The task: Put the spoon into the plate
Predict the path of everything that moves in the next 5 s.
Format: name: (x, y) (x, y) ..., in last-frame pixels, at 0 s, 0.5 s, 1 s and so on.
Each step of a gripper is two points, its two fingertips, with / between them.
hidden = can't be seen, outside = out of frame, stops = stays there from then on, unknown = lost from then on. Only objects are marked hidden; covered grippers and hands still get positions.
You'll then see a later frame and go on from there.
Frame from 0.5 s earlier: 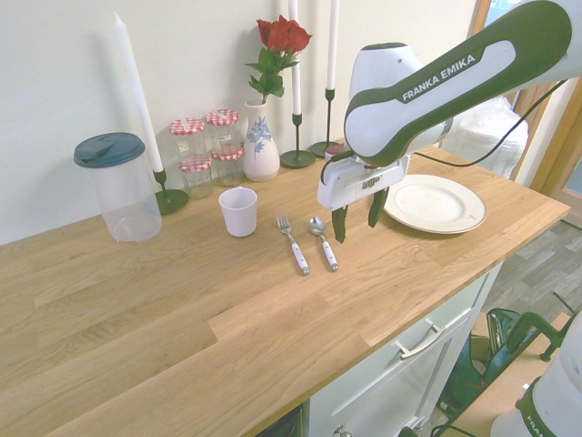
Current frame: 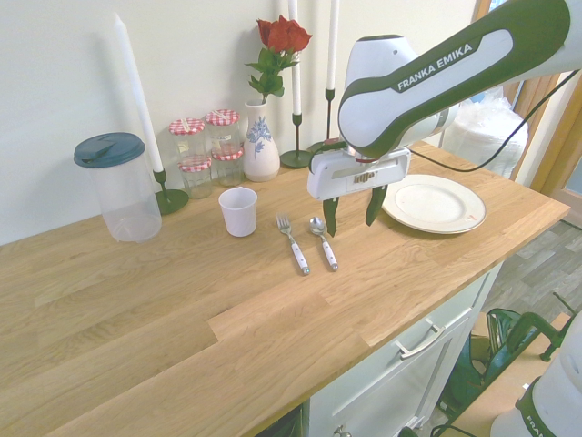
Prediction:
white-handled spoon: (324, 243) (324, 243) (324, 243) (324, 243) (324, 243) (329, 224) (335, 206) (349, 193) (380, 192) (411, 191) (422, 190)
robot gripper: (332, 238)/(369, 227) (326, 245)/(364, 236) (320, 252)/(359, 245) (322, 256)/(349, 252) (326, 260)/(337, 258) (332, 241)/(342, 238) (338, 221)/(348, 219) (353, 208)/(362, 205) (385, 206)/(393, 203) (417, 205)/(425, 202) (426, 198)/(436, 194)

